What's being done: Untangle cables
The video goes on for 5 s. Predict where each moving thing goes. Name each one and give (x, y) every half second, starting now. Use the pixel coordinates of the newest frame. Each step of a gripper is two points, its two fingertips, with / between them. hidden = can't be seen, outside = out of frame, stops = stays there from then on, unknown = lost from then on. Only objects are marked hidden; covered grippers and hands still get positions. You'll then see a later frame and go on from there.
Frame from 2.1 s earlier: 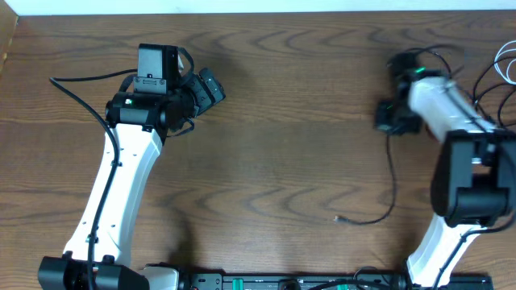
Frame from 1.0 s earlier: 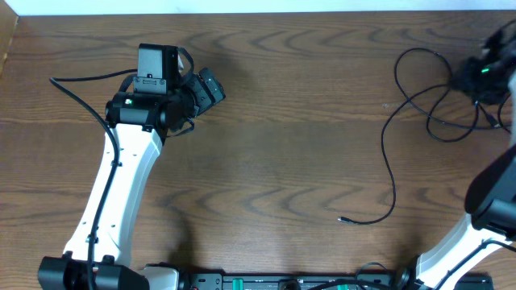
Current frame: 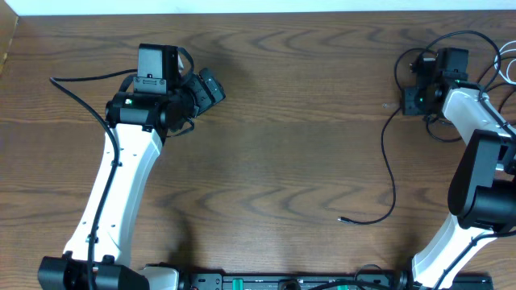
black cable: (435, 119) (435, 119) (435, 119) (441, 124) (447, 128) (452, 132) (451, 125) stops
robot's right gripper: (402, 101)/(419, 100) (402, 102)/(413, 101) (408, 104)/(419, 108) (412, 107)/(416, 108) (436, 106)/(436, 106) outside (514, 62)/outside (413, 100)/(438, 110) (399, 122)/(416, 128) (406, 123)/(414, 127) (416, 131)/(416, 131)

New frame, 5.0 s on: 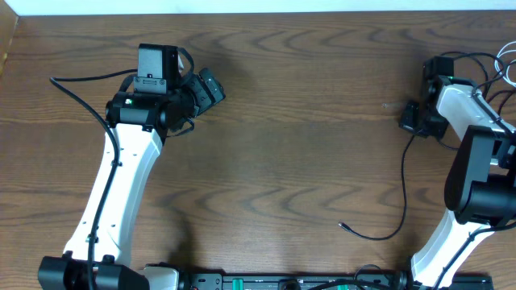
black cable: (454, 126) (457, 122) (458, 121) (458, 121) (458, 121) (458, 121) (458, 119) (459, 109) (472, 99) (478, 101) (478, 105)
robot's right gripper: (416, 131)/(416, 131) (480, 94)/(480, 94) (447, 107)/(456, 116) (404, 132)/(419, 138) (406, 157)/(423, 164) (404, 180)/(418, 186) (412, 179)/(415, 181) (429, 152)/(429, 152) (493, 134)/(493, 134) outside (499, 61)/outside

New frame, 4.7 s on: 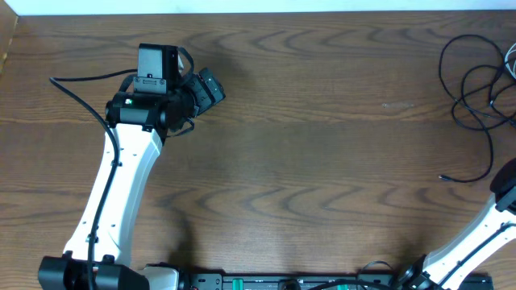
robot's right gripper: outside (454, 46)/(487, 57) (404, 46)/(452, 41) (371, 70)/(419, 51) (355, 70)/(400, 46) (361, 113)/(404, 84) (359, 167)/(400, 144) (357, 177)/(397, 156) (379, 163)/(426, 158) stops

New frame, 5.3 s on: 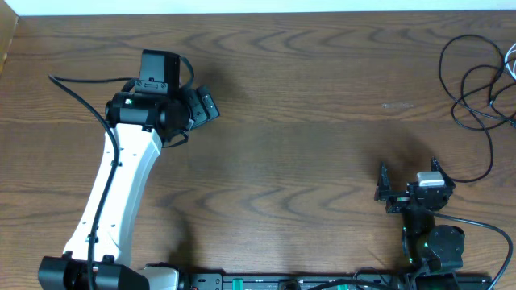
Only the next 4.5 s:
robot's left gripper: (176, 123)/(212, 107) (158, 106)/(197, 103) (152, 154)/(191, 152) (152, 167)/(190, 165) (146, 165)/(185, 162) stops

